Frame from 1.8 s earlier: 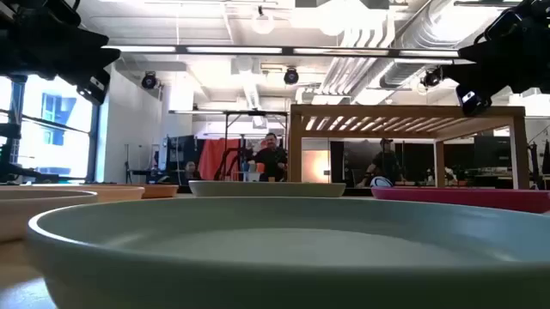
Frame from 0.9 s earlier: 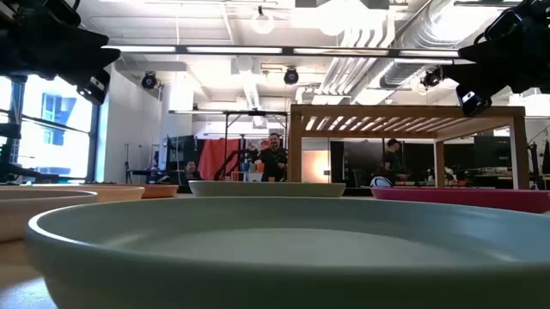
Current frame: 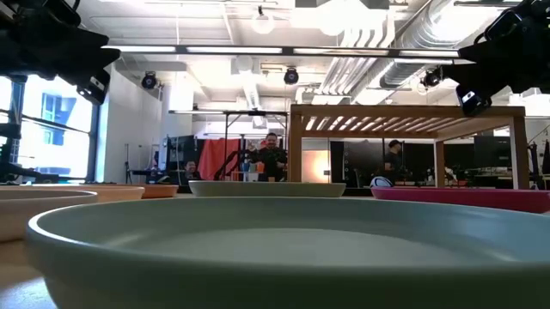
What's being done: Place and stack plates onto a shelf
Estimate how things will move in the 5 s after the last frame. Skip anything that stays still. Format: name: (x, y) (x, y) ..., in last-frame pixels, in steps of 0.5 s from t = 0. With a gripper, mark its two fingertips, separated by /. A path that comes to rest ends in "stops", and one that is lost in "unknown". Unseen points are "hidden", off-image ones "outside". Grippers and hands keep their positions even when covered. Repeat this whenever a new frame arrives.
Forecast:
robot's left gripper: (118, 53)/(109, 44) (119, 54)/(109, 44) (125, 55)/(118, 44) (133, 44)/(128, 32) (137, 32)/(133, 20) (138, 34)/(136, 22) outside outside (168, 7)/outside (176, 23)/(176, 12) (176, 25)/(177, 15)
robot's right gripper: (458, 58)/(444, 71) (458, 58)/(444, 71) (458, 58)/(444, 71) (458, 58)/(444, 71) (455, 56)/(443, 73) (454, 19)/(442, 37) outside outside (400, 18)/(399, 33) (402, 62)/(405, 76) (405, 115)/(411, 125)

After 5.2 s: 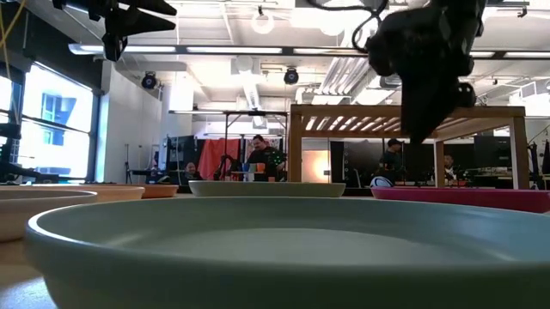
magenta plate: (464, 199) (464, 199) (462, 199) (458, 182) (453, 154) (435, 110) (395, 61) (368, 37) (367, 40) (366, 42) (391, 70)
robot's left gripper: (176, 25)/(177, 15) (176, 25)/(177, 15) (176, 25)/(177, 15) (176, 26)/(177, 15) (178, 32)/(180, 23) (180, 39)/(183, 30) (179, 44)/(181, 35) (175, 51)/(176, 42) (169, 62)/(170, 54) stops
robot's right gripper: (404, 140)/(412, 148) (400, 192)/(409, 194) (408, 212)/(414, 212) (419, 189)/(419, 189) (406, 132)/(406, 132) (373, 59)/(373, 59) outside outside outside (342, 18)/(342, 18) (375, 59)/(375, 59)

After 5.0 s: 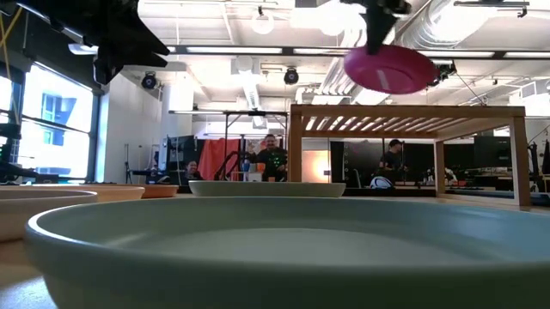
magenta plate: (391, 70) (437, 89) (438, 94) (439, 98) stops
robot's left gripper: (168, 64)/(170, 55) (169, 66)/(171, 57) (169, 66)/(171, 58) (169, 66)/(172, 58) (169, 66)/(172, 58) (170, 67)/(172, 59) (169, 59)/(172, 52) (188, 75)/(192, 67) (200, 120)/(206, 115) (210, 154)/(217, 150) (209, 182)/(217, 178)
robot's right gripper: (375, 59)/(375, 59) (423, 86)/(423, 86) (419, 98)/(419, 98) (416, 105)/(416, 105) (411, 105)/(416, 105) (391, 72)/(398, 74) (380, 50)/(389, 53) stops

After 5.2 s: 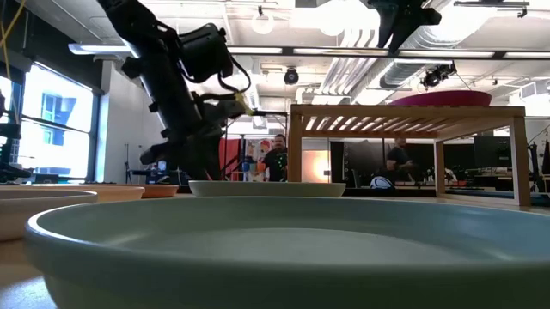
pale green plate: (267, 190) (267, 190) (259, 182) (239, 127) (228, 72) (223, 40) (228, 46) (244, 44) (250, 36) (252, 35) (279, 34)
robot's left gripper: (209, 190)/(217, 186) (212, 201)/(219, 199) (215, 183)/(215, 183) (204, 130)/(204, 130) (203, 68)/(203, 67) (191, 50)/(191, 50) (200, 46)/(200, 46) (213, 46)/(213, 46) (218, 40)/(219, 39) (219, 39)/(220, 38) (220, 40)/(223, 33)
robot's right gripper: (381, 50)/(389, 54) (381, 50)/(389, 54) (379, 49)/(388, 53) (349, 21)/(356, 29) outside outside (280, 1)/(287, 10) (286, 16)/(295, 24) (290, 23)/(291, 24) (293, 27)/(294, 27) (301, 33)/(301, 33)

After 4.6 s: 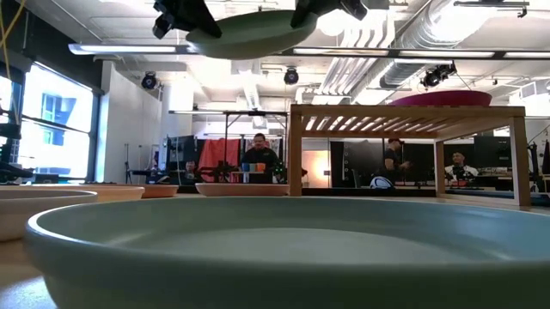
pale green plate: (252, 34) (286, 34) (320, 34) (360, 34) (402, 43) (425, 66) (433, 83) (434, 89) (435, 93) stops
robot's left gripper: (219, 39)/(221, 37) (221, 35)/(226, 28) (215, 18)/(219, 10) (215, 19)/(218, 11) (214, 21)/(218, 13) (214, 25)/(217, 19) stops
robot's right gripper: (294, 27)/(294, 27) (303, 33)/(303, 33) (341, 30)/(341, 30) (392, 20)/(392, 20) (437, 38)/(437, 38) (469, 66)/(469, 66) (474, 87)/(474, 87) (479, 90)/(479, 90) (476, 88)/(483, 90) (475, 87)/(487, 92) (478, 81)/(490, 87)

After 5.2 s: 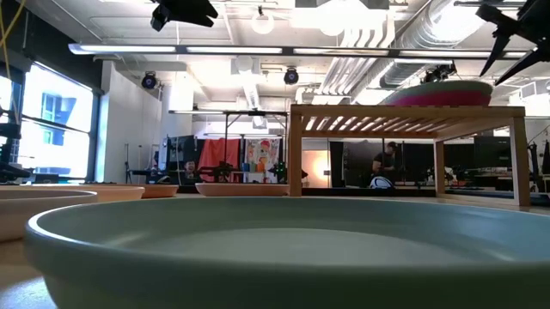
robot's left gripper: (214, 25)/(217, 19) (203, 39)/(207, 32) (203, 36)/(205, 27) (205, 52)/(208, 41) (210, 61)/(214, 49) (221, 57)/(227, 44) (222, 56)/(227, 43) (222, 56)/(227, 43) (223, 58)/(229, 46) stops
robot's right gripper: (480, 79)/(492, 85) (452, 44)/(459, 54) outside outside outside outside (540, 50)/(510, 71) outside/(525, 164) outside/(538, 204) outside outside

